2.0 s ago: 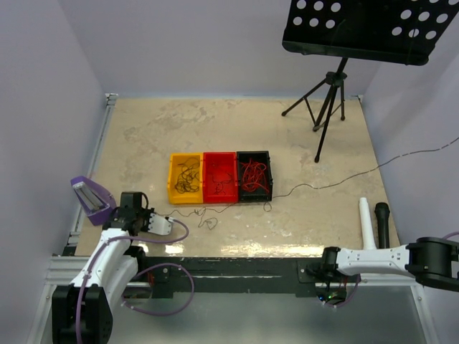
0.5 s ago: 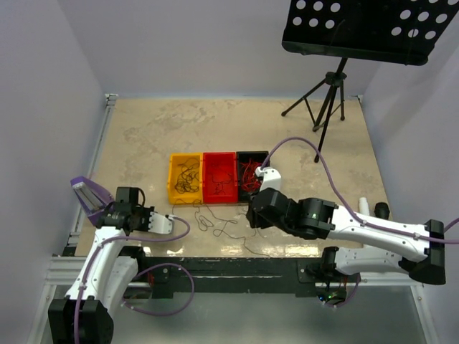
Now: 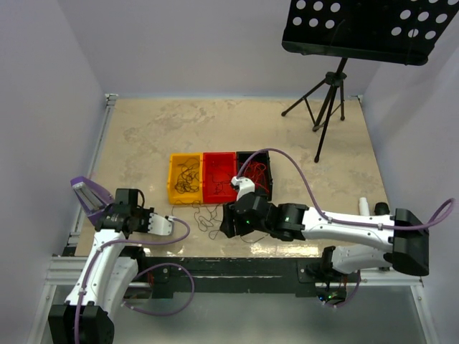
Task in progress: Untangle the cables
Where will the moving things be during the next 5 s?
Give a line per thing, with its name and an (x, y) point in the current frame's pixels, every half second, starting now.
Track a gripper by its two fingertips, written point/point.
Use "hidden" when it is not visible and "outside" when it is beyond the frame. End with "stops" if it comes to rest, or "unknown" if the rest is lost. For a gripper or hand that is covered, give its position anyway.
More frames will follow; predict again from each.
long thin black cable: (217, 222) (215, 222) (215, 222) (215, 219) (214, 218) (213, 215) (218, 186) (223, 158) (204, 143) (208, 146) (214, 145)
robot's left gripper: (137, 217)/(137, 217) (137, 218)/(137, 218) (138, 220)/(138, 220) (137, 220)/(137, 220) (137, 222)/(137, 222) (136, 222)/(136, 222) (135, 223)/(135, 223) (142, 213)/(142, 213) (156, 202)/(156, 202) (154, 216)/(154, 216) (151, 221)/(151, 221)
robot's right gripper: (221, 229)/(234, 224) (221, 228)/(233, 220) (219, 240)/(230, 228) (221, 233)/(230, 221) (222, 224)/(224, 222) (228, 214)/(228, 214) (310, 131)/(310, 131) (290, 100)/(290, 100) (244, 85)/(244, 85) (223, 80)/(223, 80) (236, 62)/(236, 62)

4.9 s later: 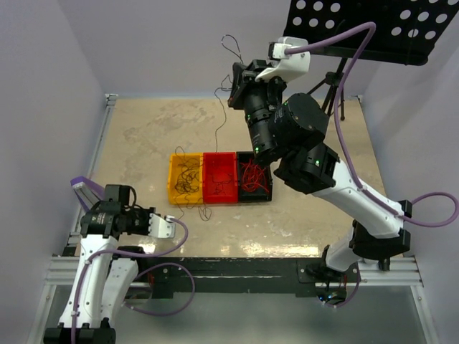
long thin black cable: (214, 143) (211, 154) (213, 160) (212, 169) (211, 178) (210, 187) (210, 188) (211, 190) (210, 187) (215, 169) (218, 173)
robot's left gripper: (151, 220)/(151, 220) (155, 218)/(155, 218) (154, 216)/(154, 216) (154, 216)/(154, 216) (154, 216)/(154, 216) (155, 213)/(155, 213) (155, 213)/(155, 213) (162, 209)/(162, 209) (174, 174)/(174, 174) (181, 135)/(181, 135) (201, 142)/(201, 142)
robot's right gripper: (238, 62)/(238, 62) (218, 71)/(218, 71) (222, 74)/(222, 74) (213, 84)/(213, 84) (208, 126)/(208, 126) (216, 160)/(216, 160) (222, 173)/(222, 173) (216, 175)/(217, 175) (212, 146)/(227, 145) (231, 133)/(247, 134) (252, 129)/(268, 132)

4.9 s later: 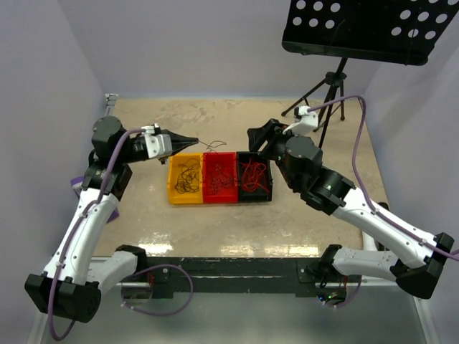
long thin black cable: (218, 173) (219, 178) (219, 180) stops
robot's left gripper: (198, 140)/(198, 140) (210, 152)/(210, 152) (216, 174)/(216, 174) (216, 161)/(220, 178) (184, 130)/(197, 152) (165, 134)/(181, 154) (163, 133)/(180, 153) (163, 139)/(179, 159) (163, 139)/(180, 159) (156, 133)/(175, 149) (150, 133)/(170, 147)
robot's right gripper: (249, 129)/(265, 133) (258, 126)/(274, 130) (257, 128)/(273, 133) (253, 135)/(269, 139) (229, 156)/(239, 157) (218, 176)/(218, 176) (215, 178)/(215, 178) (214, 176)/(214, 176) (210, 153)/(214, 153) (196, 150)/(209, 147) (199, 155)/(207, 153)

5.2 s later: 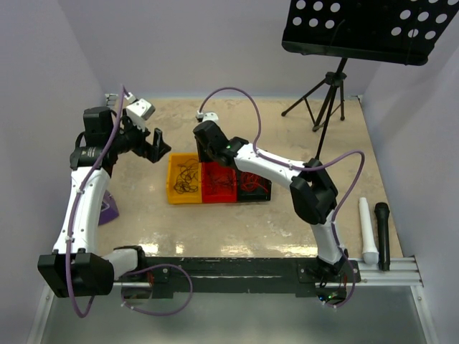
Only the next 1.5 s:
robot's right gripper: (202, 154)/(207, 153) (213, 161)/(213, 161) (211, 171)/(211, 171) (202, 163)/(219, 160)

